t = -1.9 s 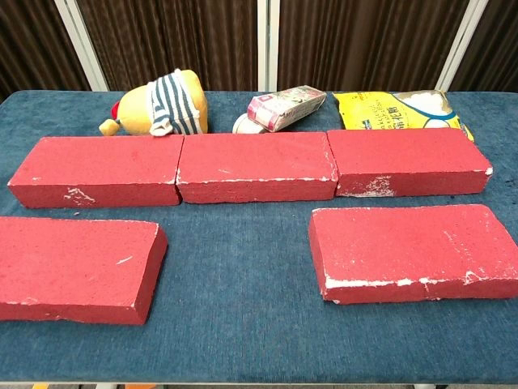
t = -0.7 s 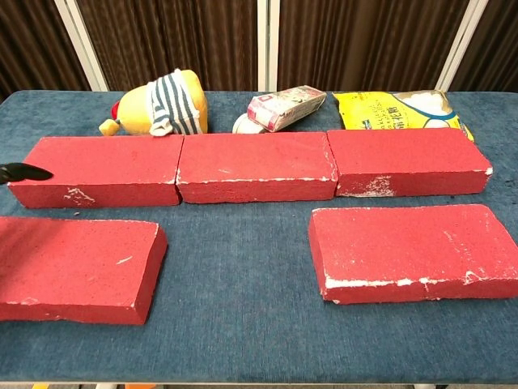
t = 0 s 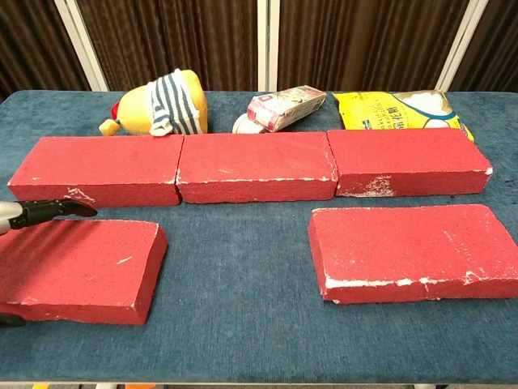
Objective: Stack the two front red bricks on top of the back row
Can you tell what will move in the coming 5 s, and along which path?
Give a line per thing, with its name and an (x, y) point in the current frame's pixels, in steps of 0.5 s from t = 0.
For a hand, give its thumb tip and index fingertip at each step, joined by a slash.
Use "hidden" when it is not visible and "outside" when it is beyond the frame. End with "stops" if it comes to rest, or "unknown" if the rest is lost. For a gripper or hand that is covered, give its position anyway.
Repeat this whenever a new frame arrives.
red foam brick: (68, 270) (68, 270) (69, 269) (68, 269) (66, 242) (82, 172) (113, 145) (126, 148) (129, 148) (132, 146) (134, 147)
left robot hand: (26, 322)/(98, 213) (27, 318)/(104, 216) (31, 317)/(107, 216) (34, 317)/(107, 215) (30, 289)/(103, 185) (58, 211)/(123, 120) (106, 174)/(160, 103) (125, 173)/(171, 109) (132, 170)/(173, 109) (135, 169)/(175, 107) (138, 170)/(177, 108)

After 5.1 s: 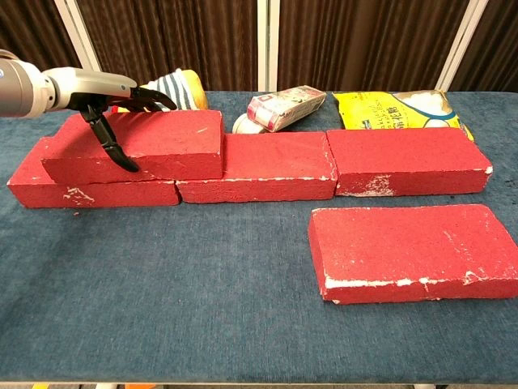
left robot hand: (138, 170)/(177, 109) (142, 170)/(180, 109) (142, 172)/(180, 109) (139, 174)/(182, 109) (141, 166)/(183, 102) (131, 149)/(174, 80) (63, 120)/(106, 33) outside outside outside outside
right robot hand: outside outside outside outside outside outside outside outside (494, 286)/(410, 184) (452, 291)/(378, 198) (435, 293)/(370, 201)

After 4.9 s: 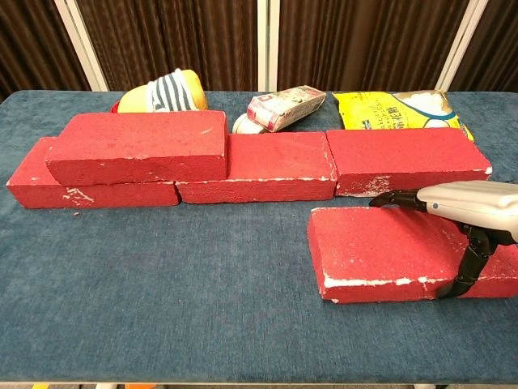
red foam brick with chipped white edge: (418, 253) (418, 244) (375, 106) (337, 100) (325, 123) (317, 136) (314, 139) (313, 139) (310, 141) (308, 141) (306, 142)
right robot hand: (436, 295)/(370, 204) (432, 284)/(372, 190) (396, 148)/(337, 52) (353, 130)/(301, 56) (339, 150)/(291, 82) (330, 162)/(285, 97) (326, 164)/(283, 100) (324, 165)/(283, 101) (321, 168)/(281, 103) (318, 167)/(279, 103) (315, 168)/(277, 105)

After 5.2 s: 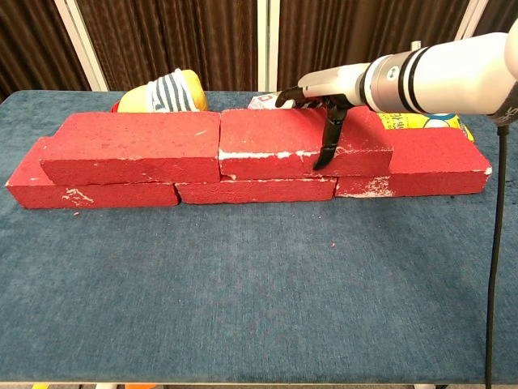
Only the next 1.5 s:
right robot hand: (313, 169)/(276, 106) (317, 173)/(276, 109) (323, 162)/(277, 94) (435, 44)/(399, 18)

